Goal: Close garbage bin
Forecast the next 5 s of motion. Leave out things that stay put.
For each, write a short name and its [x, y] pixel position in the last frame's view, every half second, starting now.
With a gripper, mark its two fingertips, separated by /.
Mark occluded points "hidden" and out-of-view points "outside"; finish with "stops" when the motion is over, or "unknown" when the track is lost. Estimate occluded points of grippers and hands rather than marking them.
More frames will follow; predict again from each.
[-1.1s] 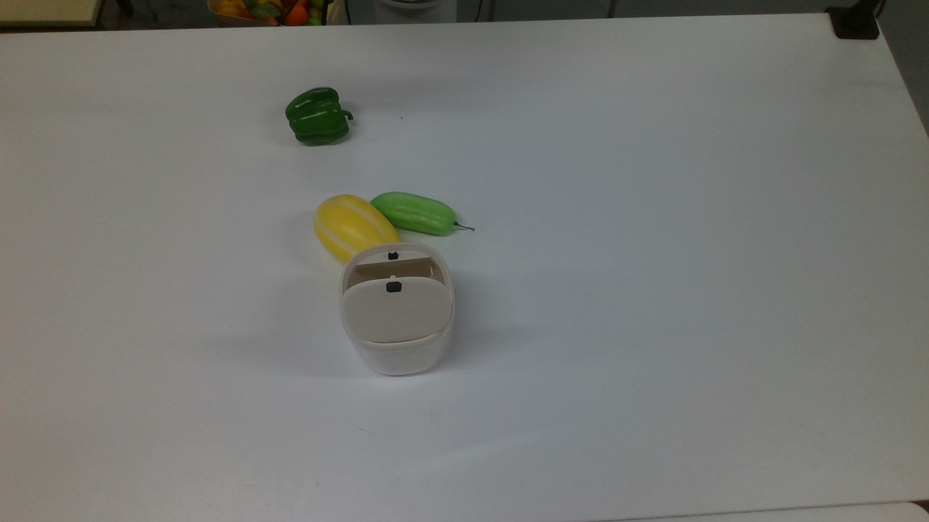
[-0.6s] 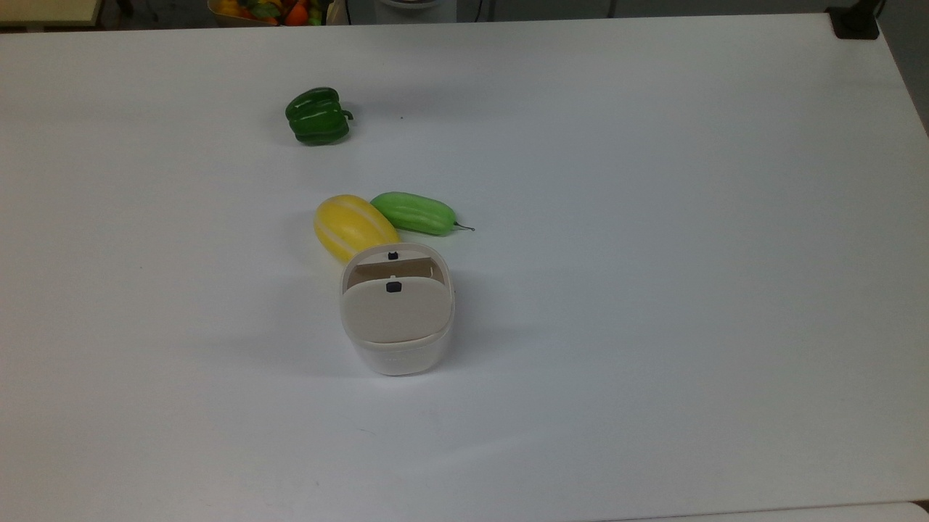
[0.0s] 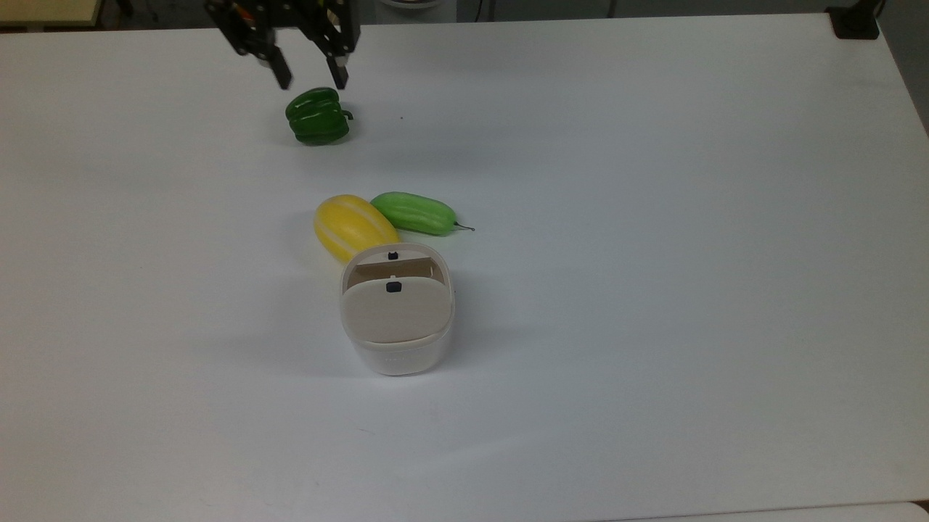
white garbage bin lid: [396, 310] [396, 310] [396, 310] [396, 307] [395, 298] [396, 293] stops
gripper: [293, 89]/[344, 87] [375, 171]/[376, 171] [363, 263]/[364, 263] [382, 295]/[382, 295] [395, 282]/[396, 282] [403, 266]/[404, 266] [404, 273]/[404, 273] [404, 272]/[404, 272] [352, 179]/[354, 179] [281, 72]/[324, 77] [266, 10]/[342, 17]

